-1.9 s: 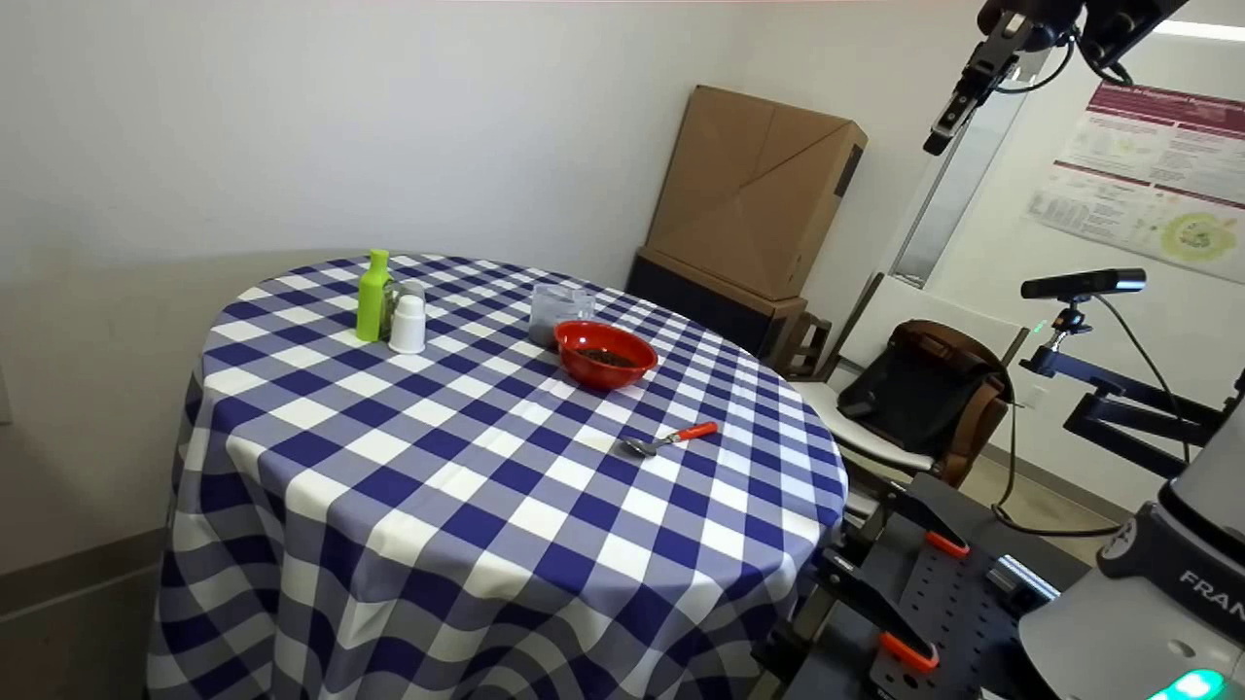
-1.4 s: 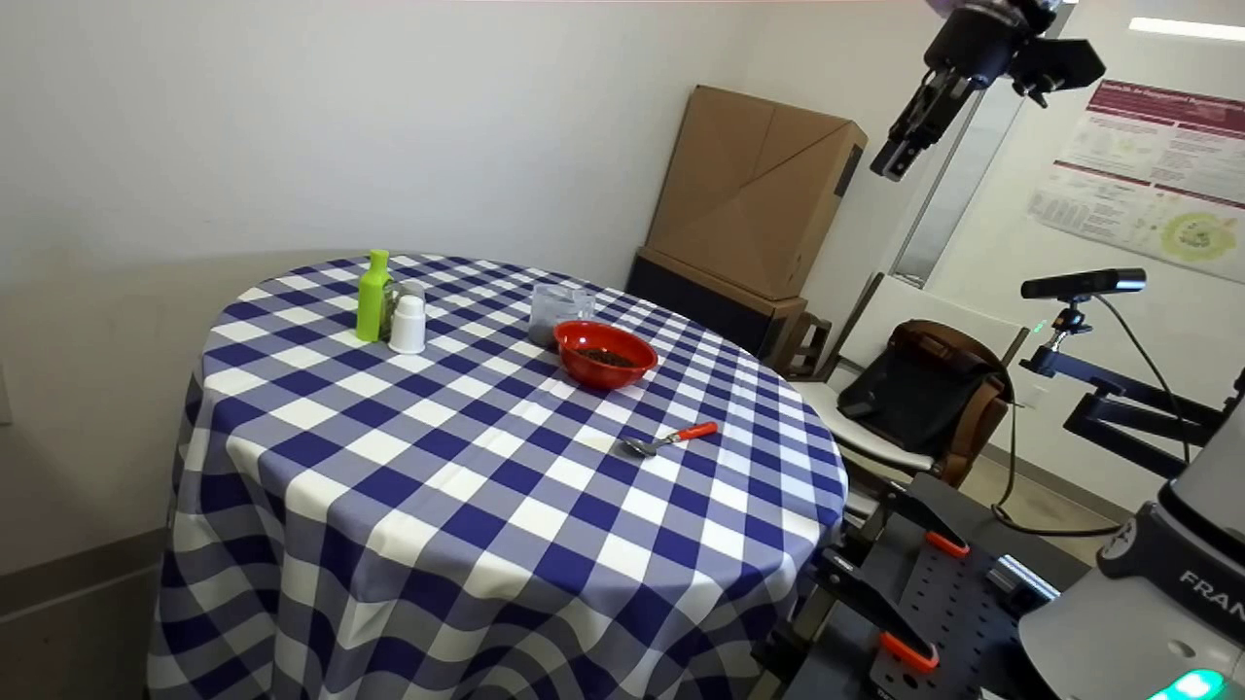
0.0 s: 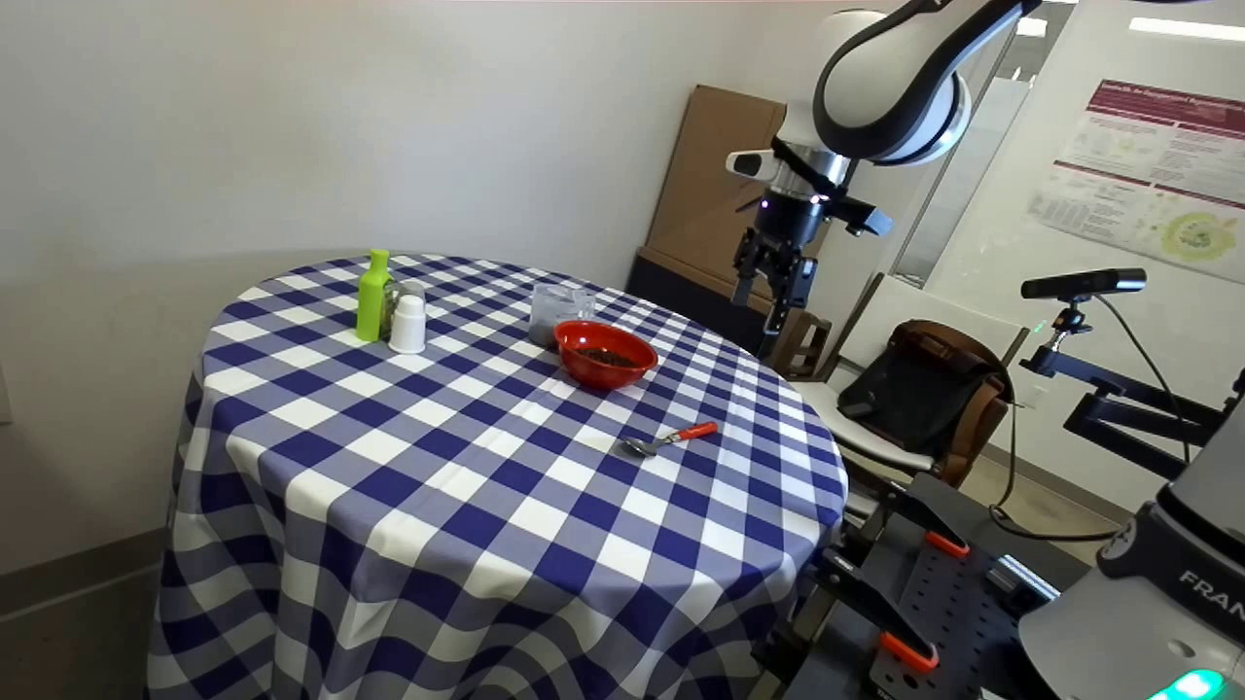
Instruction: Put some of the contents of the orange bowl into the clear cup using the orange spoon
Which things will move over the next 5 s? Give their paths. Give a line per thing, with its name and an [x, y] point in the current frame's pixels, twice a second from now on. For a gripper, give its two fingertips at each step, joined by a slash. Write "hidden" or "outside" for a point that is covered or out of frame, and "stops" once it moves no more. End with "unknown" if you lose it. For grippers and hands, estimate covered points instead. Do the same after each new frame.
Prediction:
metal spoon with orange handle: [665, 439] [665, 439] [665, 439] [665, 439] [665, 439] [665, 439] [663, 421] [661, 357] [660, 294] [659, 282] [657, 282]
gripper: [737, 305]/[767, 332] [724, 342]/[758, 371] [707, 369]/[744, 398] [698, 394]/[738, 424] [694, 419]/[733, 446] [696, 426]/[712, 437] [699, 424]/[707, 431] [696, 383]/[704, 389] [693, 299]/[700, 306] [705, 242]/[711, 250] [692, 262]/[697, 270]

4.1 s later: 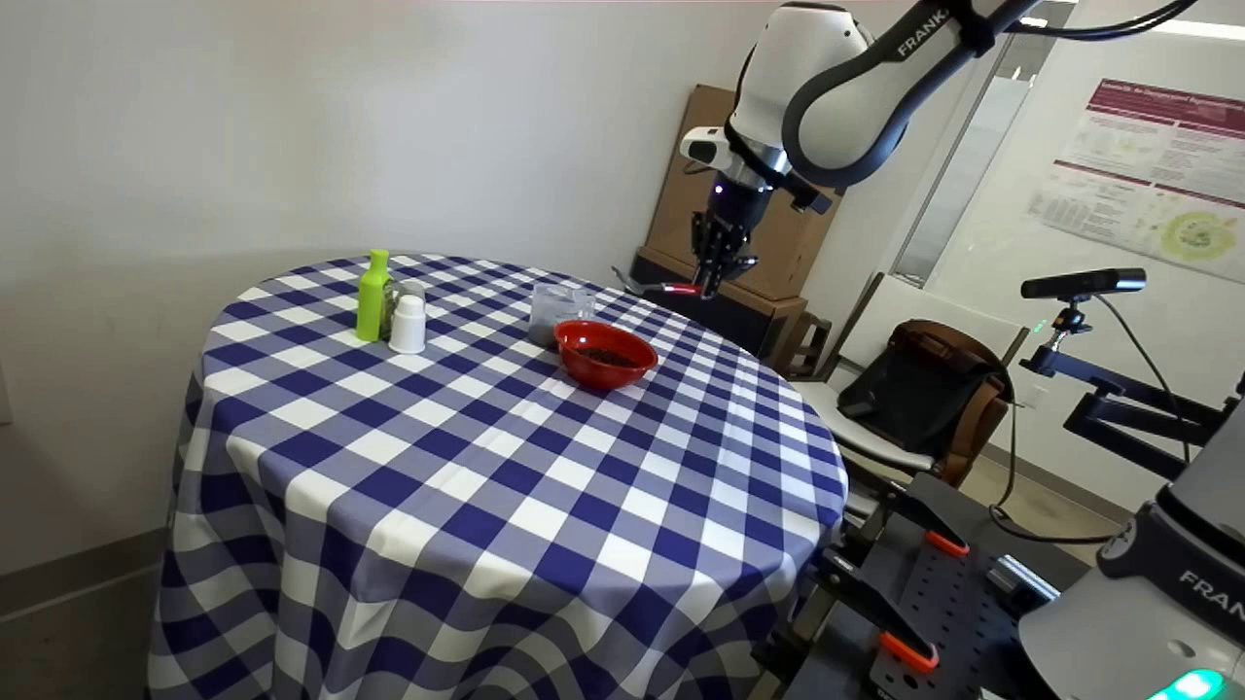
metal spoon with orange handle: [659, 286] [659, 281] [654, 287] [633, 313] [612, 324] [612, 334] [619, 342] [628, 347] [637, 348] stops
gripper: [696, 289]/[702, 296] [704, 240]/[710, 248] [690, 266]/[696, 275] [668, 286]/[674, 294] [648, 290]/[654, 299] [646, 302]/[652, 310] [652, 309]/[658, 318] [664, 315]/[670, 323] [670, 320]/[677, 328] [677, 317]/[684, 325] [693, 320]/[699, 327]

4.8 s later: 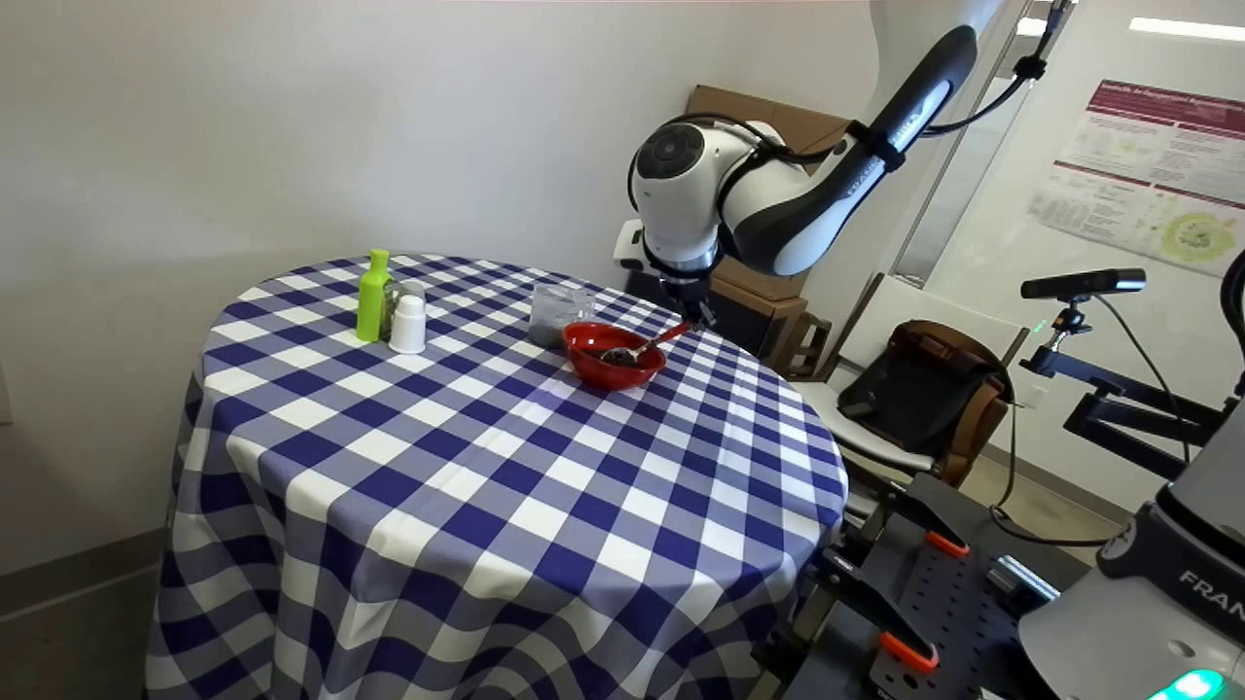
metal spoon with orange handle: [644, 346] [649, 349] [653, 353] [658, 356] [662, 354] [667, 352] [664, 329] [667, 299] [664, 257] [653, 225] [640, 213]
gripper: [686, 318]/[692, 325] [703, 324]/[709, 332] [706, 325]/[712, 333] [705, 336]/[711, 343] [709, 346]/[714, 353] [713, 338]/[717, 344] [708, 320]/[711, 325] [711, 293]/[712, 297] [714, 256]/[714, 259] [698, 221]/[699, 225] [687, 213]/[687, 217]

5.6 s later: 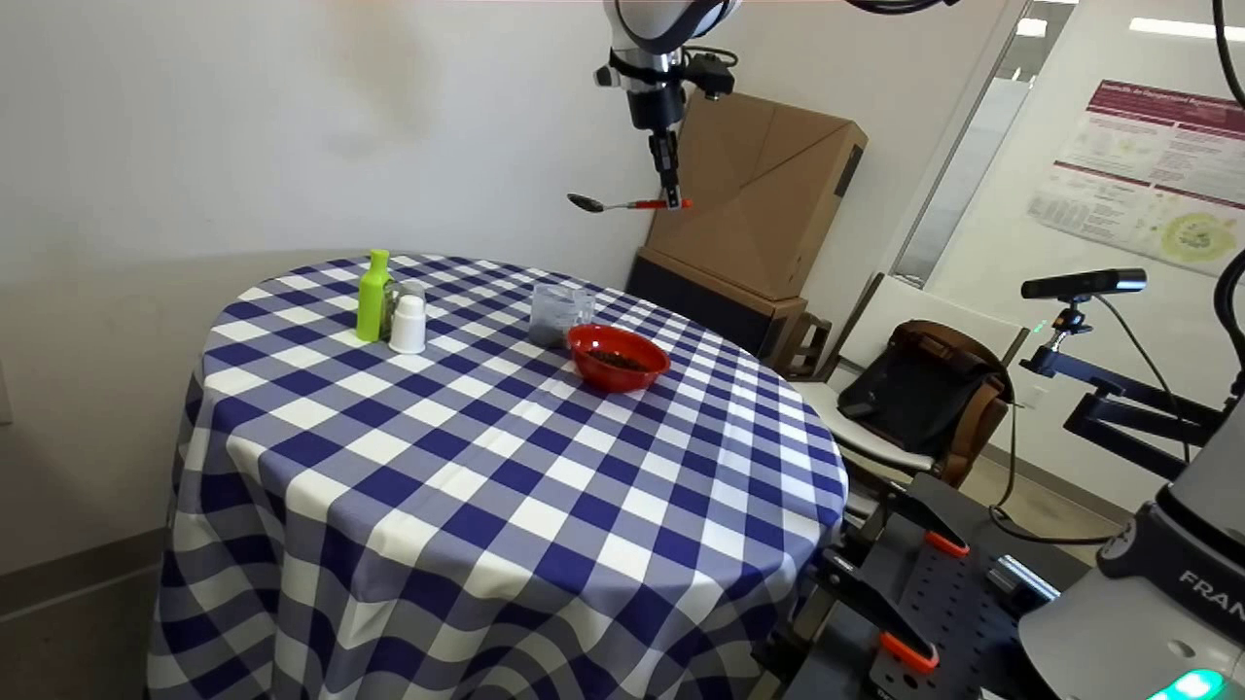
metal spoon with orange handle: [626, 204] [619, 206] [614, 223] [610, 241] [605, 259] [599, 261] [592, 264] [601, 260] [626, 255] [684, 224] [743, 264]
gripper: [675, 201]/[676, 206] [668, 199]/[669, 204] [665, 218]/[666, 223] [659, 236]/[660, 242] [653, 247]/[654, 253] [645, 251]/[645, 258] [641, 253]/[642, 261] [637, 247]/[638, 256] [659, 253]/[660, 261] [724, 215]/[725, 221] [791, 256]/[798, 260]

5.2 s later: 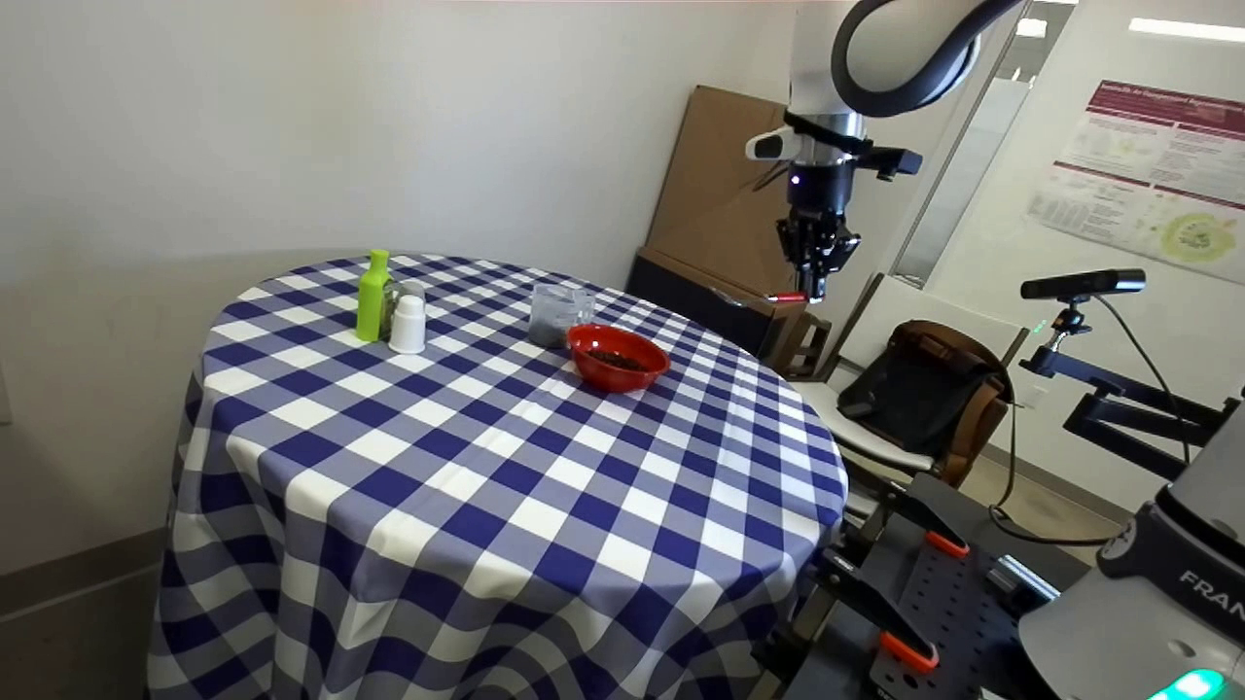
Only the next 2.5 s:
metal spoon with orange handle: [763, 297] [746, 359] [713, 399] [684, 418] stops
gripper: [802, 292]/[811, 297] [780, 351]/[790, 356] [743, 389]/[752, 395] [713, 410]/[722, 416] [702, 402]/[722, 419] [721, 297]/[743, 323]

